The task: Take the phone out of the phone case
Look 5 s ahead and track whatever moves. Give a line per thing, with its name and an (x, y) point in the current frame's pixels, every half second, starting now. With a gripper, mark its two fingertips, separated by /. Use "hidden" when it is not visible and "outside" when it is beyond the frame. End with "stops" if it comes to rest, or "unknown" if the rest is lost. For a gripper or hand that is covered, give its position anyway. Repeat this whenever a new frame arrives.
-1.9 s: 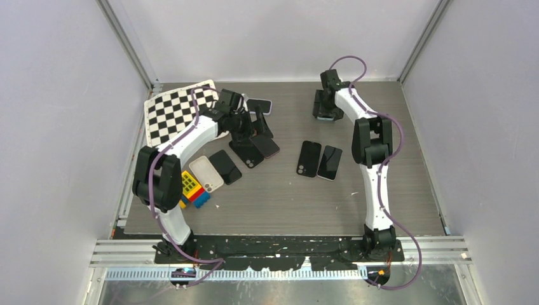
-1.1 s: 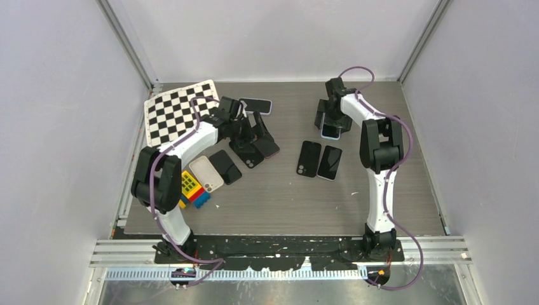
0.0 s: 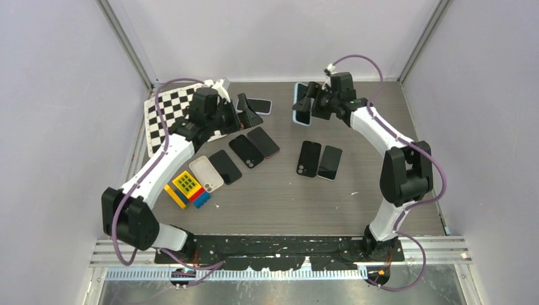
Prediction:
black phone: (302, 104) (278, 118) (259, 128) (255, 125) (248, 117) (237, 93) (231, 75) (229, 72) (227, 69) (227, 71) (234, 76)
light blue phone case: (302, 104) (277, 118) (259, 128) (255, 125) (248, 117) (237, 93) (231, 75) (229, 72) (227, 69) (227, 71) (234, 77)
robot's left gripper: (242, 125)/(262, 119) (240, 115)/(258, 111) (247, 120)/(258, 115) (252, 117)/(257, 114) (252, 115)/(254, 114) (232, 83)/(233, 82) (228, 56)/(228, 55) (227, 56)/(226, 54) (228, 58)/(227, 56) (229, 60)/(228, 59) (237, 68)/(236, 66)
robot's right gripper: (295, 109)/(309, 114) (257, 131)/(272, 129) (251, 137)/(266, 133) (247, 133)/(260, 128) (245, 132)/(261, 126) (260, 107)/(273, 100) (249, 110)/(254, 106) (241, 99)/(244, 96) (236, 98)/(238, 95) (236, 97)/(236, 97) (239, 101)/(240, 101)

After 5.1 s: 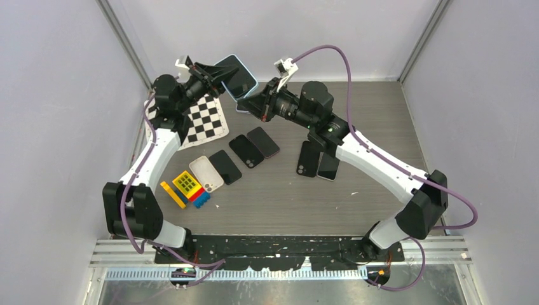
black phone: (236, 78) (241, 91) (242, 111) (242, 111) (242, 111) (242, 109) (244, 112) (246, 110) (243, 104) stops
light blue phone case: (236, 78) (241, 91) (242, 111) (242, 111) (242, 111) (242, 109) (244, 112) (246, 110) (243, 104) stops
robot's left gripper: (239, 69)/(238, 67) (242, 83)/(242, 81) (247, 103)/(248, 102) (247, 104)/(248, 103) (248, 104)/(248, 103) (248, 101)/(249, 100) (254, 105)/(254, 104) (264, 105)/(264, 103) (254, 95)/(253, 93) stops
robot's right gripper: (242, 101)/(242, 100) (248, 120)/(261, 110) (258, 122)/(260, 118) (256, 139)/(257, 133) (254, 140)/(256, 134) (252, 133)/(252, 132) (250, 140)/(252, 138) (251, 140)/(251, 140) (257, 138)/(265, 130) (249, 124)/(253, 118) (244, 125)/(246, 122)

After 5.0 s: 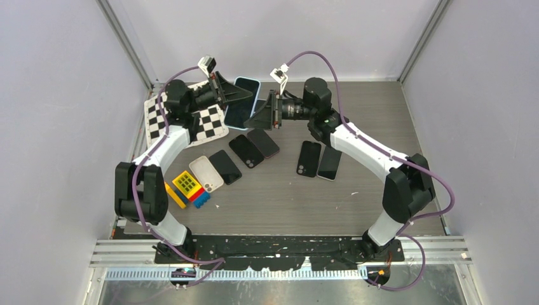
black phone: (242, 103) (243, 109) (244, 119) (245, 122) (240, 110) (236, 101) (234, 100) (234, 102) stops
light blue phone case: (242, 103) (243, 110) (244, 119) (245, 123) (240, 111) (236, 102) (234, 101) (234, 102) stops
robot's left gripper: (253, 94)/(253, 93) (253, 95)/(252, 94) (254, 109)/(254, 107) (261, 119)/(261, 116) (249, 103)/(249, 100) (243, 92)/(243, 89) (241, 91)/(241, 88) (242, 91)/(241, 89) (242, 94)/(241, 91) (242, 101)/(242, 98) (243, 99)/(242, 96)
robot's right gripper: (244, 125)/(245, 123) (243, 129)/(244, 128) (242, 142)/(244, 140) (245, 151)/(245, 150) (238, 147)/(247, 136) (230, 135)/(238, 129) (233, 126)/(239, 124) (240, 116)/(244, 115) (240, 121)/(242, 121) (240, 127)/(242, 124) (246, 127)/(246, 127)

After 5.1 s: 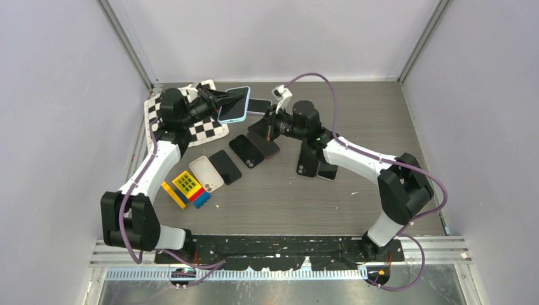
robot's left gripper: (243, 97)/(242, 94) (241, 94)/(240, 91) (241, 93)/(240, 90) (240, 93)/(240, 90) (236, 89)/(235, 86) (234, 88)/(234, 85) (238, 88)/(238, 85) (236, 90)/(235, 87) (243, 93)/(241, 90) (245, 94)/(243, 91) (244, 88)/(242, 85)
robot's right gripper: (249, 129)/(249, 129) (242, 131)/(248, 124) (244, 122)/(246, 120) (245, 117)/(246, 116) (243, 113)/(244, 113) (242, 113)/(245, 112) (240, 114)/(241, 113) (239, 115)/(239, 115) (244, 119)/(245, 117) (247, 123)/(248, 121) (248, 111)/(250, 111)

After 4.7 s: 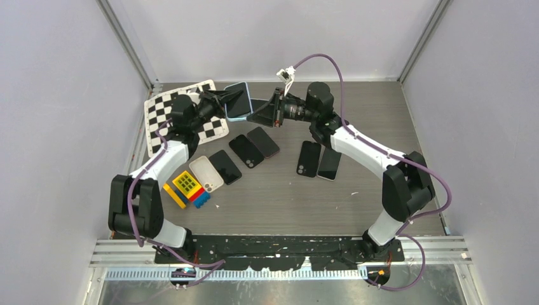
black phone: (238, 101) (239, 99) (244, 97) (257, 101) (256, 104) (255, 104) (253, 102) (250, 102) (249, 102) (252, 95) (262, 81)
light blue phone case: (238, 102) (239, 100) (244, 98) (257, 102) (256, 104) (255, 104) (253, 103) (250, 102) (249, 103) (252, 96) (262, 81)
robot's left gripper: (244, 93)/(243, 90) (243, 86)/(241, 83) (247, 87)/(246, 84) (265, 90)/(264, 86) (262, 94)/(260, 91) (261, 94)/(259, 91) (258, 93)/(257, 90) (254, 91)/(252, 88) (256, 91)/(255, 88) (251, 88)/(252, 85) (250, 105)/(254, 95)
robot's right gripper: (248, 118)/(249, 117) (246, 114)/(249, 115) (251, 115)/(254, 115) (256, 120)/(265, 114) (263, 113)/(268, 107) (255, 116)/(257, 114) (256, 119)/(259, 117) (251, 111)/(257, 112) (251, 106)/(255, 111) (249, 112)/(249, 112) (263, 95)/(263, 96)

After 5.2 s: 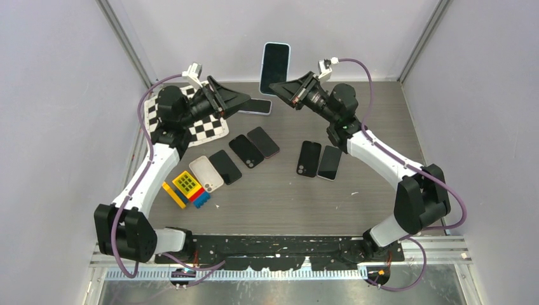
black phone: (275, 68) (270, 70) (268, 68) (267, 66) (264, 70) (261, 74) (259, 77) (274, 82) (303, 89) (312, 100) (322, 110)
light blue phone case: (275, 68) (270, 70) (268, 68) (267, 66) (264, 71) (261, 74) (259, 78) (263, 86) (274, 99) (285, 105) (297, 111)
robot's left gripper: (247, 102)/(250, 96) (249, 102)/(251, 95) (250, 94)/(252, 89) (251, 90)/(253, 84) (252, 87)/(252, 83) (251, 85)/(252, 81) (253, 89)/(254, 83) (258, 96)/(258, 95) (272, 108)/(273, 107) (294, 118)/(295, 117) (292, 120)/(301, 113)
robot's right gripper: (270, 87)/(270, 88) (268, 85)/(268, 86) (267, 82)/(266, 83) (265, 82)/(265, 83) (262, 84)/(262, 85) (265, 74)/(264, 75) (257, 83)/(257, 85) (262, 98)/(263, 99) (302, 104)/(303, 105) (312, 125)/(313, 126) (319, 122)/(320, 123)

